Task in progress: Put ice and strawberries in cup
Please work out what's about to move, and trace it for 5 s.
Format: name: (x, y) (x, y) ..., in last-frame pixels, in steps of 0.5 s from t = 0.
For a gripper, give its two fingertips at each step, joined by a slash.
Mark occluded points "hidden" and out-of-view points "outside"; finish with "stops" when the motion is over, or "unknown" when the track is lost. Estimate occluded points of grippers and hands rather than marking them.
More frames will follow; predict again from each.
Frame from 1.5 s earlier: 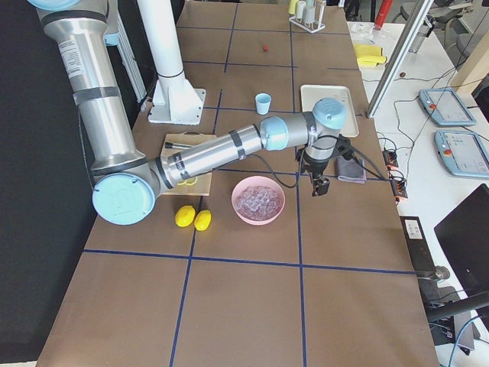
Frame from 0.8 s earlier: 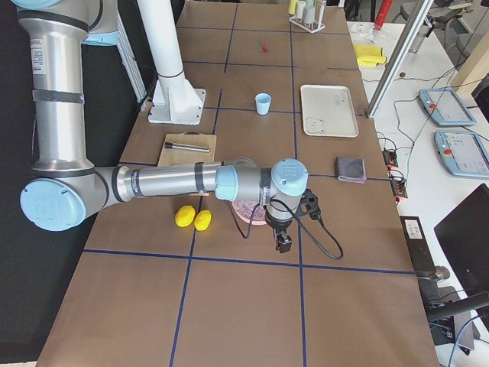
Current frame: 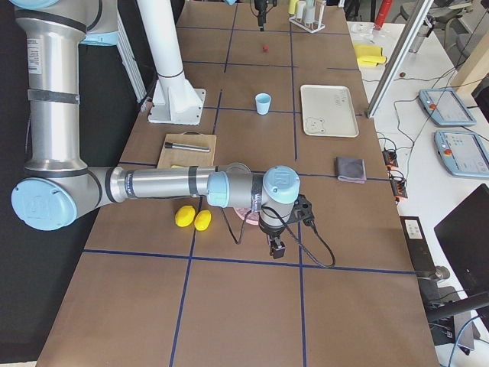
small red strawberry: (265, 48) (265, 48) (265, 48) (265, 48) (265, 49) (264, 49) (263, 45) (261, 40) (259, 38) (258, 39) (257, 44)
robot's left gripper: (264, 26)/(262, 34) (269, 40)/(267, 48) (269, 43)/(267, 51) (268, 43)/(266, 51) (267, 43)/(266, 51) (265, 45)/(264, 52) (265, 48)/(264, 53) (263, 47)/(263, 49) (258, 33)/(258, 36) (260, 27)/(259, 29) (257, 43)/(256, 47)
robot's right gripper: (264, 227)/(273, 253) (264, 227)/(273, 253) (264, 227)/(273, 253) (264, 227)/(273, 253) (264, 227)/(273, 253) (264, 228)/(273, 254) (264, 228)/(273, 254) (264, 228)/(273, 253) (264, 228)/(273, 254) (264, 227)/(273, 253) (258, 234)/(266, 261)

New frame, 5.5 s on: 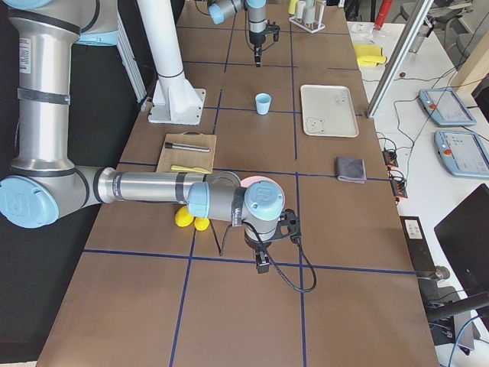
small red strawberry: (258, 66) (261, 81) (264, 96) hidden hidden hidden hidden hidden hidden hidden hidden
robot's left gripper: (258, 63)/(258, 67) (259, 84)/(259, 88) (263, 93)/(263, 97) (263, 92)/(263, 99) (263, 86)/(263, 98) (268, 64)/(266, 75) (283, 30)/(279, 39) (286, 4)/(283, 11) outside outside outside
robot's right gripper: (254, 238)/(260, 266) (254, 238)/(260, 266) (254, 238)/(260, 266) (254, 238)/(260, 266) (255, 238)/(261, 266) (258, 238)/(264, 266) (260, 242)/(265, 270) (263, 242)/(267, 270) stops

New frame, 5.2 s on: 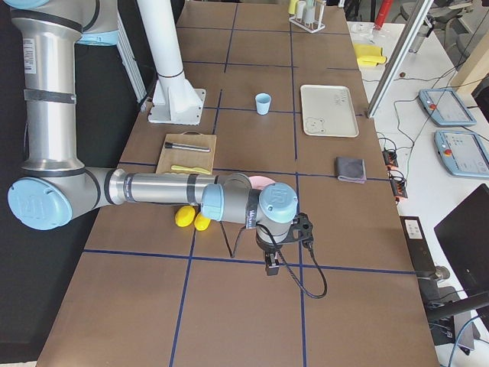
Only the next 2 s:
robot's right gripper: (265, 240)/(269, 268) (264, 240)/(269, 268) (265, 243)/(271, 271) (257, 251)/(263, 279) (257, 250)/(263, 278)

